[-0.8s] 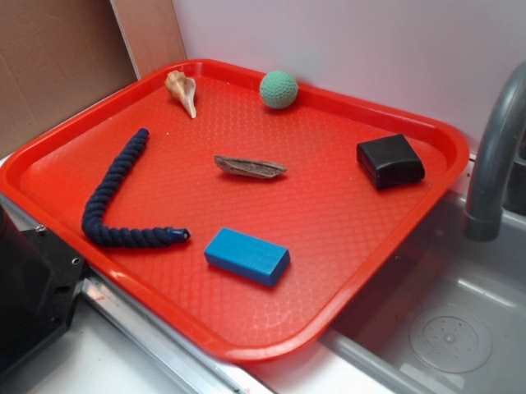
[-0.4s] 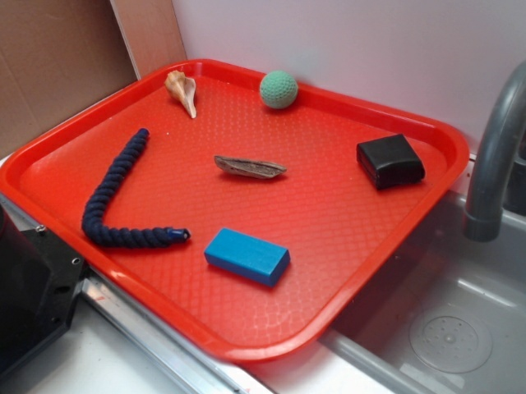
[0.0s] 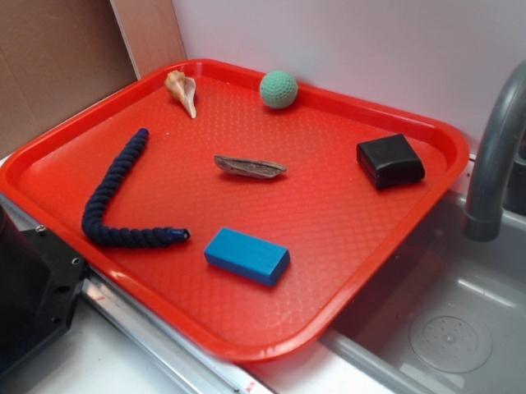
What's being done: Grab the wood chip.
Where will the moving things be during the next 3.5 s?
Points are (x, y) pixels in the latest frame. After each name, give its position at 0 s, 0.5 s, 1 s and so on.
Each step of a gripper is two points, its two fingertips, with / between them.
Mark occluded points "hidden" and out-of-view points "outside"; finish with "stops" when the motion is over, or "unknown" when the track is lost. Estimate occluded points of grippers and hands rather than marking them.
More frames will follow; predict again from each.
brown wood chip: (250, 167) (250, 167) (250, 167) (250, 167) (250, 167) (248, 164) (242, 160) (237, 158)
robot's right gripper: outside outside/(277, 3) (279, 73)/(293, 105) (220, 98)/(222, 134) (225, 98)/(233, 132) (255, 152)/(262, 188) (254, 159)/(260, 184) (235, 143)/(243, 158)

